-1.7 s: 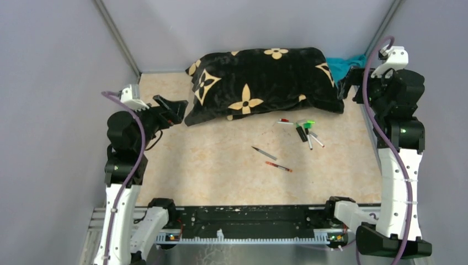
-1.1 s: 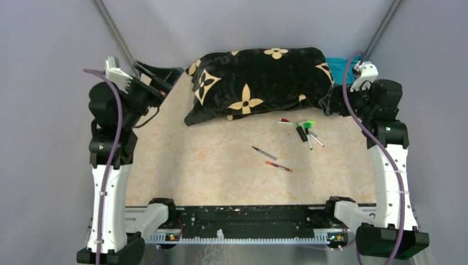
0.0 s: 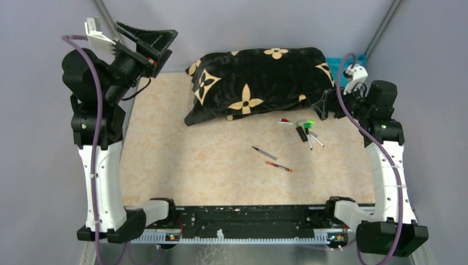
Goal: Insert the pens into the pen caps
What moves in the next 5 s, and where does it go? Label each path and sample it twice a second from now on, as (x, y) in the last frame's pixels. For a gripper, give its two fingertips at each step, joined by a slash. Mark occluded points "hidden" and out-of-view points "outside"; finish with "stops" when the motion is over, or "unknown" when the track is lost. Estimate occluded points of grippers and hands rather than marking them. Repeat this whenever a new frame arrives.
black highlighter with green tip: (301, 132) (301, 132) (301, 132) (301, 132) (301, 132) (301, 132) (301, 132) (301, 133) (298, 135) (290, 135) (282, 135)
robot's left gripper: (170, 49)/(174, 31) (195, 114)/(204, 107) (194, 134)/(203, 126) (196, 130)/(205, 121) (197, 123)/(205, 114) (198, 122)/(205, 113) (198, 124)/(205, 115) (201, 125)/(207, 116) (230, 131)/(237, 127) (260, 134)/(267, 129) (273, 129)/(277, 126)
robot's right gripper: (312, 105)/(333, 98) (299, 144)/(311, 127) (303, 145)/(313, 137) (302, 134)/(307, 132) (299, 131)/(303, 129) (299, 132)/(303, 131) (299, 137)/(304, 135) (299, 137)/(303, 136) (296, 140)/(299, 138) (282, 137)/(284, 135) (278, 138)/(280, 136)

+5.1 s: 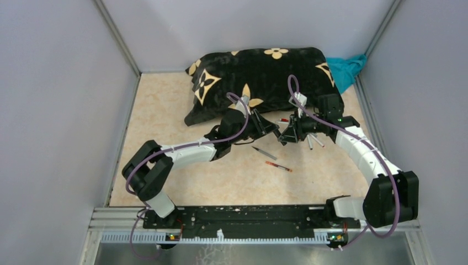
black highlighter with green tip: (279, 135) (278, 137) (277, 138) (278, 136) (288, 130) (309, 125) (303, 139) (289, 137) (282, 133) (277, 132) (272, 132)
robot's left gripper: (276, 128)/(278, 126) (280, 129)/(281, 129) (277, 132)/(277, 133) (280, 129)/(280, 130) (262, 115)/(267, 123) (242, 123)/(251, 127) (242, 131)/(252, 135) (261, 138)/(267, 144) (279, 131)/(281, 140) (285, 129)/(286, 135) (285, 130)/(285, 130)
robot's right gripper: (278, 139)/(280, 136) (277, 143)/(281, 137) (278, 149)/(278, 139) (274, 147)/(274, 145) (284, 137)/(284, 136) (312, 131)/(313, 130) (303, 150)/(304, 149) (289, 149)/(290, 148) (277, 143)/(277, 142) stops

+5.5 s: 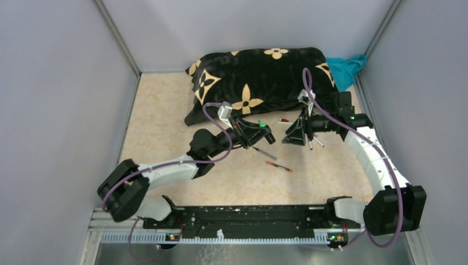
black highlighter with green tip: (267, 132) (253, 139) (252, 139) (253, 140) (253, 139) (252, 140) (245, 143) (238, 151) (239, 152) (249, 147) (260, 141)
green highlighter cap: hidden (307, 125) (307, 125) (307, 125) (307, 125) (300, 126) (282, 141) hidden (275, 146) hidden hidden
robot's left gripper: (270, 127)/(270, 128) (254, 133)/(255, 134) (254, 134)/(255, 135) (254, 135)/(256, 136) (255, 134)/(256, 135) (255, 135)/(257, 136) (248, 138)/(249, 139) (239, 147)/(240, 148) (241, 147)/(242, 148) (262, 138)/(263, 140) (275, 138)/(275, 139)
robot's right gripper: (282, 140)/(285, 133) (301, 130)/(313, 126) (304, 128)/(314, 126) (303, 127)/(311, 126) (304, 127)/(310, 126) (301, 124)/(306, 122) (283, 142)/(283, 137) (276, 150)/(273, 142) (278, 138)/(277, 126) (275, 154)/(274, 138) (269, 151)/(268, 144)

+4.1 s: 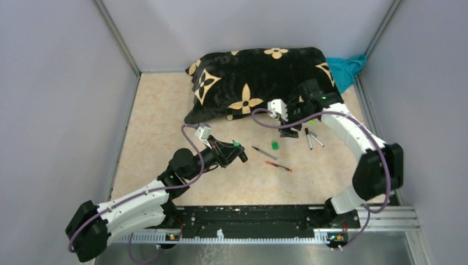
black highlighter with green tip: (240, 152) (251, 146) (262, 141) (270, 136) (270, 133) (283, 128) (297, 127) (306, 127) stops
robot's left gripper: (242, 146)/(243, 147) (265, 137)/(266, 139) (275, 137)/(275, 139) (275, 133)/(276, 135) (274, 130)/(274, 131) (255, 120)/(263, 126) (266, 131)/(277, 129) (269, 144)/(279, 143) stops
robot's right gripper: (280, 137)/(279, 122) (274, 156)/(273, 140) (268, 152)/(267, 145) (265, 148)/(264, 145) (264, 146)/(263, 144) (281, 136)/(281, 135) (301, 138)/(302, 137) stops

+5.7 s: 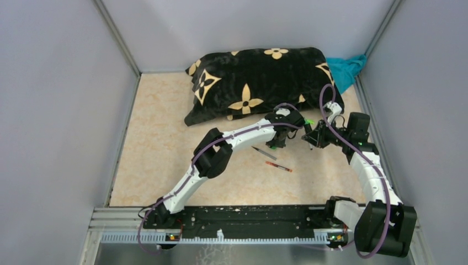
black highlighter with green tip: (308, 127) (300, 131) (288, 131) (279, 129) (278, 123) (277, 119) (278, 115) (278, 112) (278, 110) (280, 113) (282, 123)
green highlighter cap: (273, 146) (265, 141) hidden (273, 109) (273, 111) (274, 111) hidden hidden (277, 99) (279, 104) (280, 114)
robot's left gripper: (270, 144)/(275, 145) (265, 123)/(270, 123) (269, 113)/(273, 111) (271, 106)/(275, 104) (270, 107)/(274, 105) (272, 107)/(276, 105) (274, 105)/(278, 104) (275, 101)/(281, 100) (272, 107)/(285, 106) (260, 108)/(279, 113) (260, 94)/(268, 107)
robot's right gripper: (303, 136)/(304, 135) (298, 141)/(299, 140) (280, 144)/(281, 142) (274, 139)/(275, 138) (272, 136)/(274, 135) (271, 131)/(272, 131) (270, 126)/(271, 126) (270, 122)/(271, 121) (269, 119)/(270, 118) (272, 121)/(273, 120) (275, 134)/(275, 133)

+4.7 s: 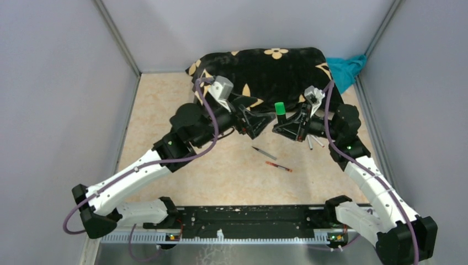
black highlighter with green tip: (282, 118) (282, 128) (282, 131) (282, 128) (283, 123) (283, 118) (283, 116) (283, 117) (282, 118) (282, 123) (283, 134)
green highlighter cap: (280, 108) (281, 120) (281, 122) (281, 120) (281, 115) (281, 110) (281, 107) (280, 108) (279, 110) (279, 115) (280, 127)
robot's left gripper: (257, 98)/(273, 112) (273, 103)/(275, 115) (284, 114)/(284, 122) (286, 116)/(286, 117) (288, 112)/(289, 113) (287, 107)/(288, 108) (288, 104)/(288, 105) (287, 108)/(288, 109) (286, 109)/(287, 110) (282, 117)/(285, 122) (262, 114)/(267, 127)
robot's right gripper: (273, 127)/(274, 126) (275, 139)/(275, 137) (274, 140)/(274, 139) (274, 140)/(274, 139) (274, 135)/(274, 133) (276, 127)/(276, 126) (276, 126)/(276, 125) (277, 126)/(277, 124) (276, 127)/(276, 125) (274, 129)/(274, 128) (277, 145)/(277, 144)

